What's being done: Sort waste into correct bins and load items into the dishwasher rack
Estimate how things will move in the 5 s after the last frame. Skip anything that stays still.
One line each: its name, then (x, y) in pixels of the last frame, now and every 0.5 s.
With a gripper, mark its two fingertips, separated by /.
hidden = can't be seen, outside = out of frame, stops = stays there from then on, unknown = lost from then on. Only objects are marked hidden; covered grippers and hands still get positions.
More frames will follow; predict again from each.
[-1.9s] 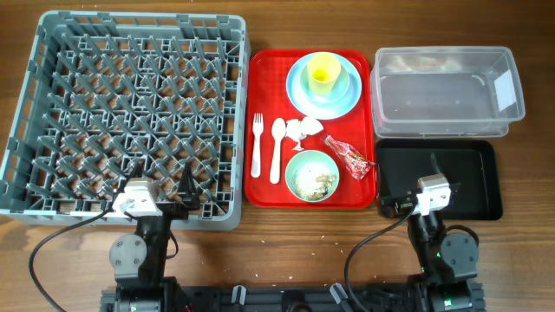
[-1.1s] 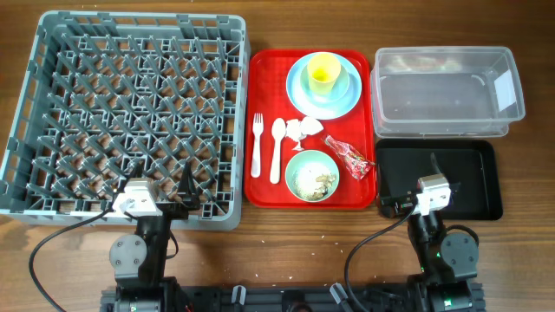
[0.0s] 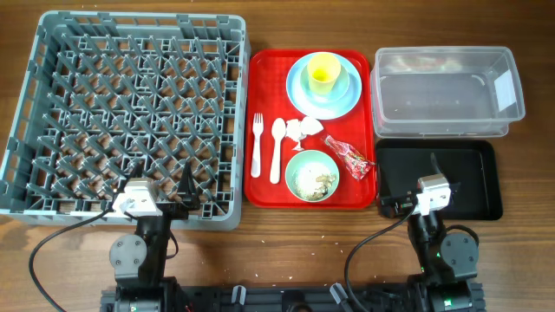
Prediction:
left gripper: (139, 163)/(188, 163) (139, 163)/(188, 163) (139, 163)/(188, 163) (141, 162)/(190, 163) (151, 159)/(200, 164) (168, 152)/(201, 165) (180, 154)/(192, 172) stops

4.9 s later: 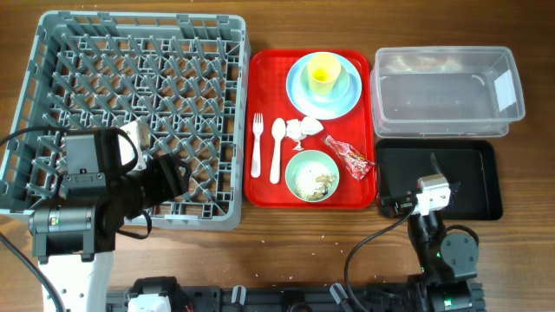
white plastic spoon: (277, 149) (277, 149) (277, 149) (277, 149) hidden hidden hidden (228, 137) (230, 142) stops
left gripper: (178, 154)/(189, 173) (178, 154)/(189, 173) (178, 154)/(190, 173) (253, 153)/(271, 161) (272, 148)/(288, 153) (276, 148)/(282, 150) (243, 137)/(249, 139) (239, 134)/(250, 137) (259, 140)/(276, 146) (264, 143)/(274, 147) (239, 128)/(246, 130)

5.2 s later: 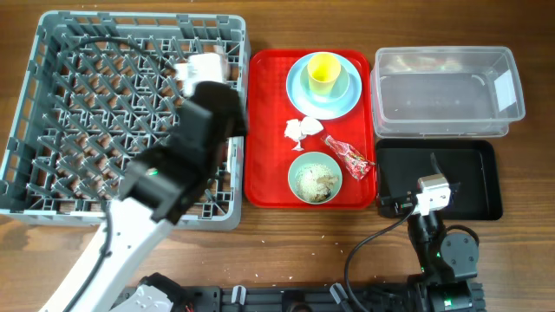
mint green bowl: (315, 178) (315, 178) (315, 178) (315, 178) (309, 176) (301, 174) stops
red candy wrapper: (349, 158) (349, 158) (349, 158) (349, 158) (349, 158) (349, 158) (349, 158) (349, 158) (349, 158) (349, 160) (359, 164)
rice and food scraps: (317, 183) (317, 183) (317, 183) (317, 183) (311, 181) (302, 179) stops
left gripper: (219, 117)/(225, 119) (221, 116)/(232, 119) (248, 124)/(268, 130) (296, 163)/(311, 168) (289, 170)/(299, 174) (263, 135)/(272, 151) (243, 98)/(252, 128) stops
right gripper: (382, 166)/(433, 154) (382, 166)/(433, 154) (382, 166)/(433, 154) (382, 166)/(433, 154) (382, 166)/(433, 154) (382, 166)/(433, 154) (380, 166)/(432, 151) (373, 148)/(426, 126) (361, 131)/(405, 106) (351, 150)/(372, 139) (355, 163)/(362, 157)

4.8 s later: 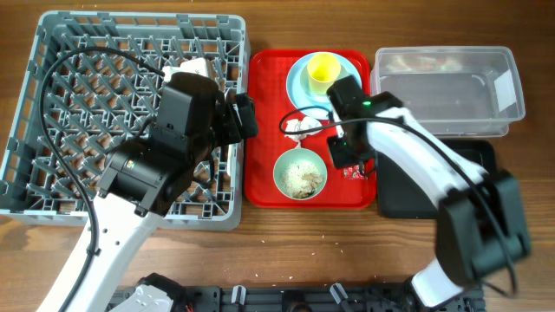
red candy wrapper: (349, 160) (373, 170) (396, 180) (410, 186) (410, 186) (410, 186) (410, 186) (409, 186) (404, 181) (399, 175) (403, 167)
crumpled white napkin: (303, 130) (303, 130) (303, 130) (303, 130) hidden hidden hidden (475, 79) stops
right gripper: (344, 161)/(353, 158) (371, 165)/(376, 156) (398, 169)/(400, 154) (420, 160)/(421, 143) (438, 132)/(440, 118) (455, 104)/(459, 94) (442, 123)/(449, 110) (409, 184)/(413, 167) (418, 195)/(416, 178) (417, 192)/(418, 174) (408, 178)/(411, 166)

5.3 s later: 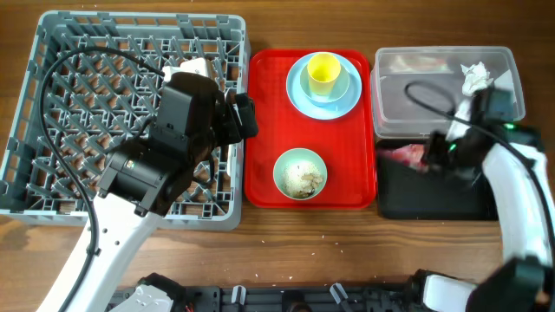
mint green bowl: (300, 173) (300, 173) (300, 173) (300, 173) (300, 173) (317, 170) (345, 164) (348, 166) (414, 153) (433, 153) (425, 154)
red candy wrapper: (409, 156) (434, 117) (444, 101) stops
rice and food scraps: (302, 179) (302, 179) (302, 179) (302, 179) hidden hidden hidden hidden (416, 164) (437, 180) (443, 177)
right gripper: (422, 162)/(425, 154) (428, 159)/(425, 131) (433, 176)/(431, 143) (375, 181)/(376, 166) (306, 187)/(312, 180) (299, 188)/(308, 180) (319, 176)/(328, 172) (323, 177)/(331, 172) (394, 155)/(401, 151) (442, 153)/(444, 145) (438, 154)/(442, 145)

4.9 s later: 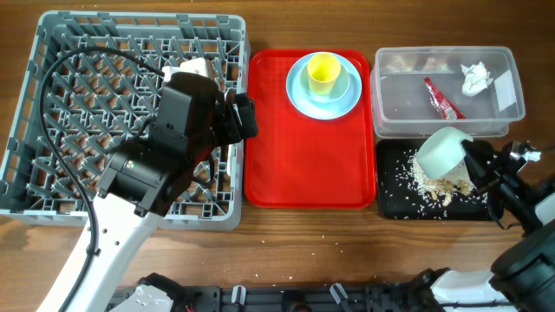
mint green bowl: (443, 153) (355, 160) (312, 164) (301, 166) (294, 167) (294, 167) hidden (284, 89) (234, 67) (214, 58) (214, 58)
left gripper: (243, 98)/(252, 128) (243, 98)/(252, 128) (243, 98)/(252, 128) (243, 98)/(252, 128) (259, 115)/(271, 140) (301, 158)/(316, 168) (317, 153)/(329, 158) (286, 70)/(292, 81) (213, 26)/(212, 53) (225, 5)/(230, 29) (291, 64)/(306, 76)
right gripper: (460, 150)/(464, 141) (347, 169)/(354, 162) (344, 177)/(357, 164) (414, 178)/(435, 153) (456, 179)/(482, 147) stops

